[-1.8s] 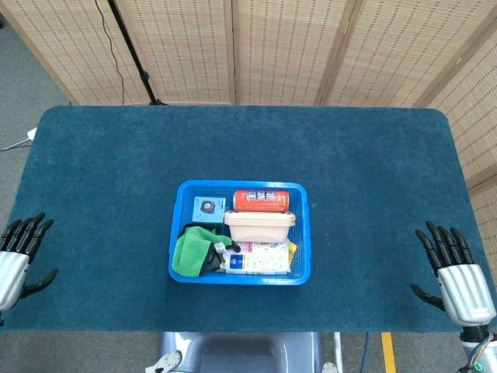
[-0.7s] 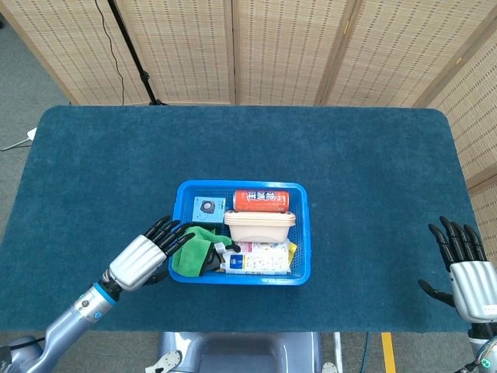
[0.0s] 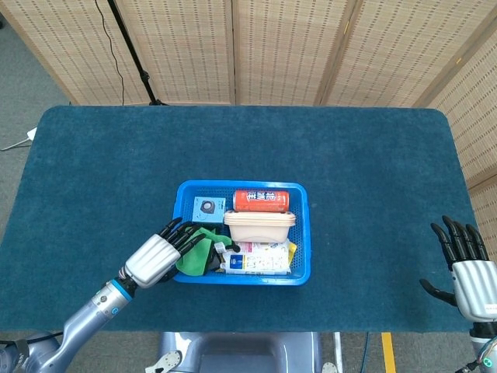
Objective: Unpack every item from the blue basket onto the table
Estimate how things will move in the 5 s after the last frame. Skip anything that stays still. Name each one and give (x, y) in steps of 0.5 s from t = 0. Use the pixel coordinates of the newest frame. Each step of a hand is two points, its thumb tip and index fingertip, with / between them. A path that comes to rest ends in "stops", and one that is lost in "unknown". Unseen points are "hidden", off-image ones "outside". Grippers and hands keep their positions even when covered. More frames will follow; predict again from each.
green and gray cloth: (200, 249) (200, 248) (179, 219) (141, 171) (142, 180) (153, 195) stops
beige food container: (259, 226) (259, 226) (259, 226) (259, 226) (259, 226) (259, 226) (259, 226) (260, 226) (261, 220) (244, 196) (176, 163)
orange soda can: (261, 200) (261, 200) (261, 200) (261, 200) (261, 200) (261, 200) (261, 200) (261, 200) (259, 200) (259, 209) (260, 213)
white and yellow packet: (255, 256) (255, 256) (255, 256) (255, 256) (255, 256) (255, 256) (255, 256) (255, 256) (256, 250) (257, 243) (257, 242)
blue plastic basket: (240, 232) (240, 232) (240, 232) (240, 232) (240, 232) (240, 232) (240, 232) (240, 232) (242, 227) (244, 221) (244, 221)
left robot hand: (178, 269)/(206, 235) (183, 262)/(201, 240) (164, 230)/(176, 211) (126, 177)/(136, 156) (142, 189)/(157, 152) (196, 235)/(219, 181) (227, 247)/(250, 198) (238, 244)/(257, 206) (241, 239)/(256, 207) (224, 221)/(234, 186) (162, 186)/(164, 154)
right robot hand: (421, 280)/(432, 224) (419, 281)/(430, 225) (418, 282)/(428, 226) (414, 282)/(422, 226) (412, 282)/(418, 226) (414, 279)/(422, 223) (417, 276)/(425, 220) (418, 274)/(426, 218) (417, 274)/(426, 217) (416, 276)/(425, 219) (412, 279)/(418, 222)

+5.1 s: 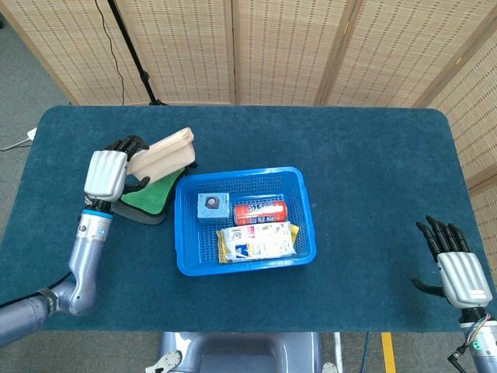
beige food container: (161, 157) (148, 133) stops
orange soda can: (260, 213) (260, 212) (260, 212) (260, 212) (260, 212) (260, 212) (260, 208) (257, 208) (266, 177) (331, 159) (328, 188)
left robot hand: (148, 179)/(148, 148) (102, 200)/(95, 138) (57, 232)/(38, 170) (47, 238)/(26, 176) (54, 237)/(33, 176) (53, 235)/(33, 174) (54, 234)/(33, 174) (56, 236)/(37, 175) (59, 239)/(43, 178) (63, 239)/(47, 180) (63, 240)/(49, 180)
right robot hand: (412, 280)/(417, 222) (387, 273)/(386, 214) (350, 253)/(335, 197) (281, 240)/(254, 192) (268, 226)/(246, 185) (266, 224)/(247, 189) (265, 220)/(252, 191) (264, 220)/(251, 191) (276, 191)/(265, 161) (336, 174)/(332, 142) (335, 199)/(325, 166)

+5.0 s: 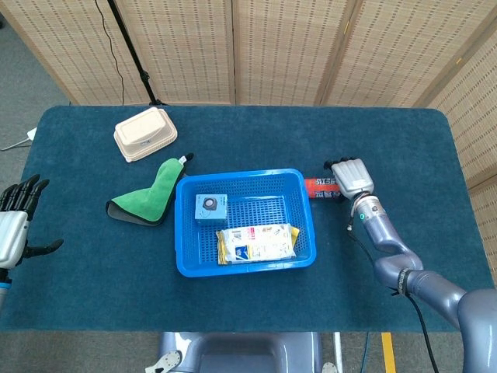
orange soda can: (328, 188) (330, 191) (331, 191) (331, 191) (331, 191) (331, 191) (331, 191) (331, 191) (331, 193) (333, 202) (335, 208)
white and yellow packet: (257, 244) (257, 244) (257, 244) (257, 244) (257, 244) (260, 244) (243, 236) (266, 180) (310, 149) (312, 153) (312, 153)
left robot hand: (63, 240)/(49, 180) (65, 241)/(52, 181) (65, 240)/(53, 180) (65, 239)/(53, 180) (65, 239)/(53, 180) (65, 241)/(53, 181) (66, 241)/(54, 181) (68, 244)/(58, 183) (71, 244)/(62, 184) (79, 243)/(72, 185) (120, 251)/(130, 194)
right robot hand: (335, 199)/(325, 166) (313, 216)/(288, 168) (270, 243)/(240, 199) (269, 248)/(245, 212) (270, 251)/(251, 221) (276, 249)/(255, 215) (264, 243)/(248, 213) (289, 195)/(279, 160) (329, 170)/(326, 133) (335, 183)/(324, 131) (363, 210)/(355, 155)

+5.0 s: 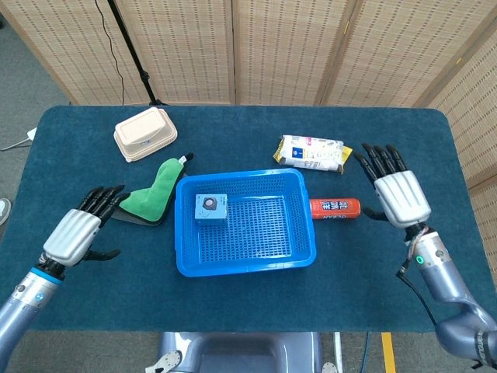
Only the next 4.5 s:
small light blue box: (211, 209) (211, 209) (211, 209) (211, 209) (211, 209) (211, 209) (213, 212) (206, 202) (164, 207) (127, 220)
left robot hand: (120, 251)/(130, 194) (161, 251)/(181, 198) (195, 247)/(219, 197) (204, 239)/(226, 190) (210, 238)/(230, 190) (214, 235)/(232, 191) (217, 229)/(230, 195) (209, 214)/(219, 183) (168, 219)/(175, 186) (132, 232)/(137, 199)
right robot hand: (363, 210)/(355, 155) (408, 252)/(401, 199) (421, 263)/(422, 209) (426, 261)/(433, 205) (426, 260)/(434, 204) (427, 258)/(435, 203) (427, 258)/(436, 202) (427, 258)/(436, 203) (423, 263)/(430, 206) (419, 267)/(425, 210)

